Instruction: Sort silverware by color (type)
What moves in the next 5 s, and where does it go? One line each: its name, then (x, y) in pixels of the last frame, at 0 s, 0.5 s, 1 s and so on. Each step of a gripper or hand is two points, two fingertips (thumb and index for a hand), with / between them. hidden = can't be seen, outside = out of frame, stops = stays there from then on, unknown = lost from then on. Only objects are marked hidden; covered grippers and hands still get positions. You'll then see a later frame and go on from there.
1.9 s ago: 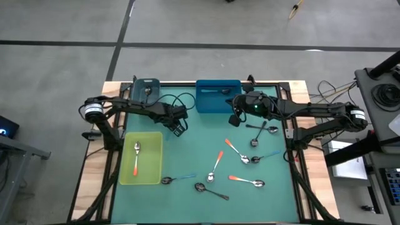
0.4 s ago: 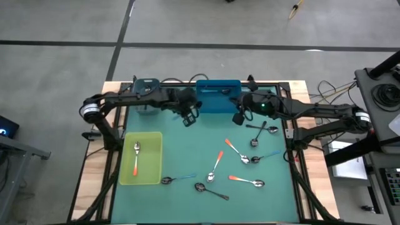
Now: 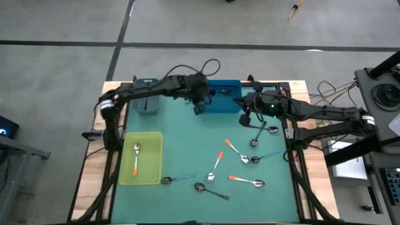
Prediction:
blue-handled spoon: (199, 100) (210, 91) (215, 92) (216, 94) (218, 96) (216, 97) stops
human hand: outside outside (201, 224)/(204, 216) (202, 223)/(206, 216) (203, 223)/(207, 216) (200, 223)/(205, 215) (195, 222)/(201, 213) (195, 222)/(201, 212) (193, 224)/(197, 218) outside outside
robot's left gripper: (202, 97)/(202, 97) (211, 90)/(211, 90) (216, 87)/(216, 87) (220, 92)/(220, 92) (219, 97)/(219, 97) (216, 97)/(216, 97) (215, 96)/(215, 96) (215, 96)/(215, 97) (214, 95)/(214, 97) (218, 93)/(218, 94) (218, 104)/(219, 105)

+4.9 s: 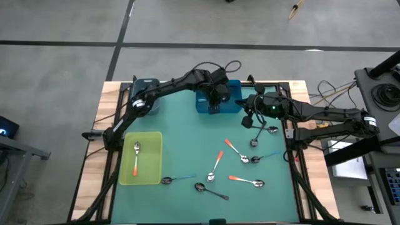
robot's left gripper: (219, 102)/(219, 103) (215, 109)/(215, 109) (210, 117)/(210, 117) (203, 125)/(203, 125) (208, 124)/(208, 124) (220, 131)/(220, 131) (227, 136)/(227, 142) (234, 139)/(233, 148) (239, 142)/(235, 151) stops

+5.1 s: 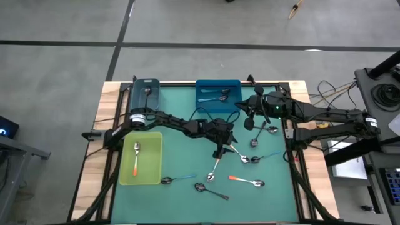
orange-handled spoon: (238, 152) (238, 152) (238, 152) (238, 152) (236, 153) (236, 154) (236, 151) (231, 143) (207, 142) (184, 141) (156, 151)
robot's left gripper: (237, 144)/(234, 152) (238, 146)/(235, 154) (240, 148)/(237, 156) (239, 150)/(236, 157) (238, 152)/(237, 155) (237, 151)/(237, 153) (237, 150)/(237, 150) (233, 143)/(233, 143) (216, 137)/(216, 137) (187, 140)/(187, 140) (156, 147)/(156, 147)

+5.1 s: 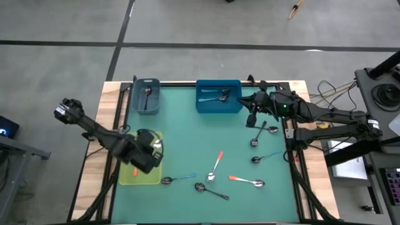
robot's left gripper: (152, 149)/(152, 149) (146, 152)/(146, 152) (143, 154)/(143, 154) (145, 155)/(145, 155) (144, 155)/(145, 155) (149, 154)/(150, 154) (163, 145)/(163, 145) (163, 129)/(163, 129) (163, 121)/(163, 121) (172, 125)/(172, 125) (170, 114)/(170, 114)
robot's right gripper: (237, 99)/(237, 99) (234, 97)/(234, 97) (231, 94)/(231, 94) (231, 94)/(231, 94) (231, 94)/(231, 94) (231, 94)/(231, 94) (231, 94)/(231, 94) (234, 104)/(234, 104) (239, 108)/(239, 108) (239, 114)/(239, 114) (255, 130)/(255, 130)

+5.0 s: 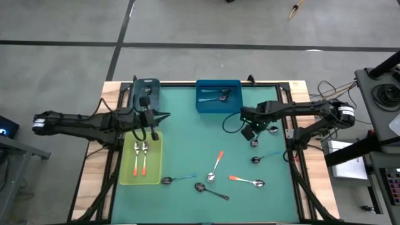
dark gray spoon: (258, 135) (258, 135) (258, 135) (258, 135) (258, 134) (258, 133) (258, 132) (243, 122) (219, 110) (203, 105) (197, 103)
robot's left gripper: (170, 114)/(170, 114) (171, 114)/(171, 114) (171, 114)/(171, 114) (171, 114)/(171, 114) (171, 114)/(171, 114) (171, 114)/(171, 114) (171, 114)/(171, 114) (175, 117)/(175, 117) (182, 117)/(182, 117) (181, 110)/(182, 113) (182, 98)/(186, 105)
robot's right gripper: (255, 130)/(255, 130) (258, 135)/(258, 135) (258, 131)/(258, 129) (260, 137)/(258, 131) (261, 137)/(259, 132) (257, 135)/(257, 135) (256, 135)/(256, 135) (242, 127)/(242, 127) (213, 108)/(213, 108) (200, 103)/(200, 103) (195, 99)/(195, 99)

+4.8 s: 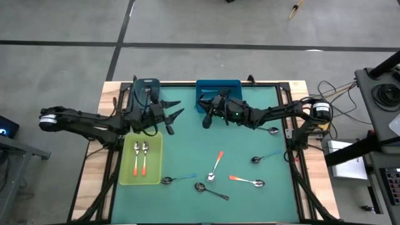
dark gray spoon: (199, 103) (194, 103) (188, 103) (179, 101) (169, 98) (159, 95) (154, 92) (150, 91) (149, 95) stops
robot's left gripper: (181, 102)/(184, 108) (185, 97)/(190, 104) (190, 94)/(193, 100) (189, 95)/(190, 95) (186, 95)/(186, 95) (167, 88)/(167, 88) (154, 76)/(154, 76) (153, 79)/(153, 79) (151, 84)/(151, 84) (152, 87)/(152, 87) (150, 87)/(151, 87)
robot's right gripper: (197, 100)/(197, 100) (190, 100)/(190, 100) (188, 100)/(188, 100) (188, 101)/(189, 100) (189, 105)/(192, 100) (196, 107)/(200, 101) (203, 107)/(206, 101) (208, 104)/(211, 98) stops

